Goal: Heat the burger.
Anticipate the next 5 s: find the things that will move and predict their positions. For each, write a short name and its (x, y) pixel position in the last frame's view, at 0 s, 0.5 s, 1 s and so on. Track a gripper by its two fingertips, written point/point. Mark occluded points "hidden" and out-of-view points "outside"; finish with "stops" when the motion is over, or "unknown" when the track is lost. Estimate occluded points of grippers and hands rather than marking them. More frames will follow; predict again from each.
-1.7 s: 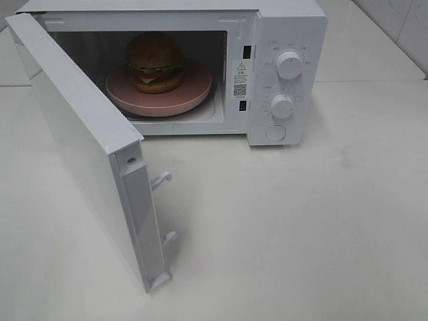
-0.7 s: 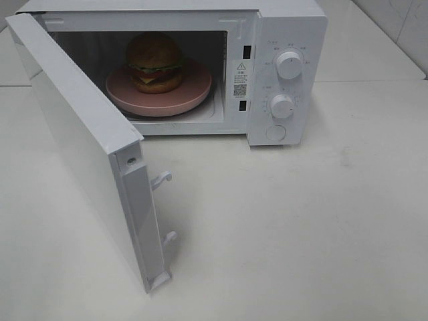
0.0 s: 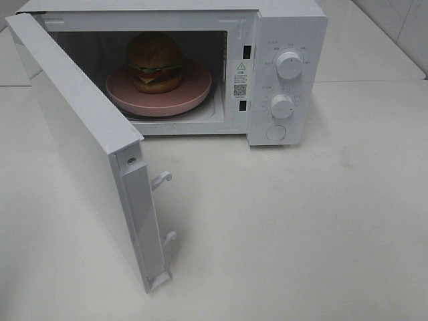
white microwave door: (90, 144) (90, 144) (90, 144) (90, 144) (90, 144) (90, 144) (114, 121) (137, 96) (138, 86) (138, 81) (138, 80)
left gripper: outside outside outside outside outside (31, 120)/(35, 124) (73, 103)/(77, 106) (120, 81)/(124, 83) (149, 62)/(154, 64) (183, 69)/(187, 71) (191, 73)/(196, 75)

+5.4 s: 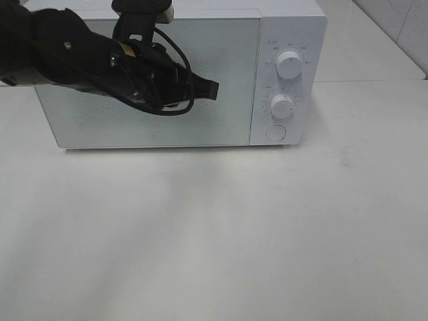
left gripper: (183, 80)/(188, 82) (189, 162)/(193, 165) (122, 195)/(127, 196) (51, 152)/(56, 152) outside outside outside outside outside outside outside

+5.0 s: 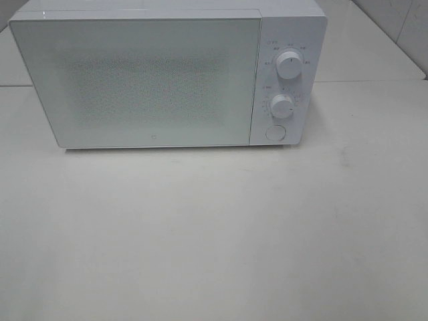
right gripper: outside outside outside (397, 79)/(403, 74) (365, 88)/(379, 86) (325, 100)/(350, 101) (285, 112)/(321, 115) (269, 109)/(308, 112) (261, 104)/(300, 105) (263, 104)/(298, 105) (265, 104)/(296, 105)

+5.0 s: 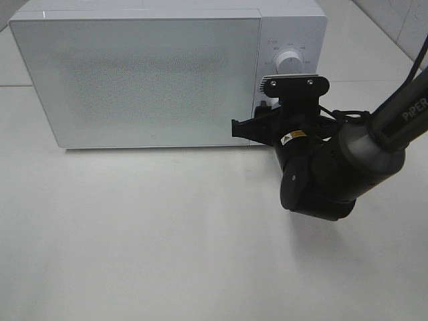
right gripper: (265, 104)/(296, 105) (268, 103)/(294, 107) (270, 101)/(293, 110) (277, 97)/(286, 115) (283, 95)/(279, 116) (284, 95)/(278, 116) (282, 96)/(279, 118) (276, 100)/(281, 128) (272, 107)/(285, 134) (281, 124)/(300, 123) (310, 147)/(322, 132)

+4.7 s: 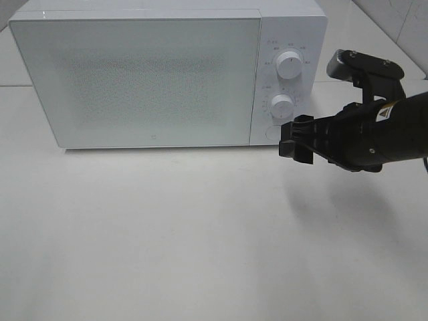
right gripper: (285, 130)/(306, 119) (327, 159)/(334, 140) (383, 166)/(379, 153) outside outside outside outside outside outside (405, 82)/(409, 76) (388, 100)/(392, 95)

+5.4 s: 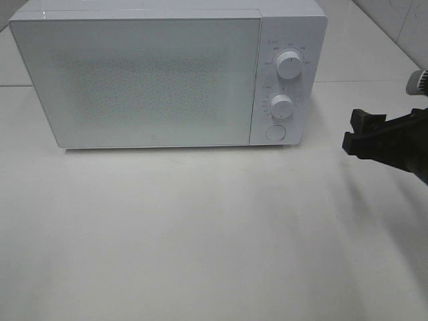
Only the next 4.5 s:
right gripper: (353, 116)/(358, 113) (300, 130)/(305, 128) (273, 131)/(278, 130) (275, 132)/(279, 133) (285, 136)/(287, 139) (291, 140)/(291, 145) (285, 143)/(285, 147) (279, 134)/(280, 139) (274, 131)/(275, 135) (274, 131)/(274, 136)

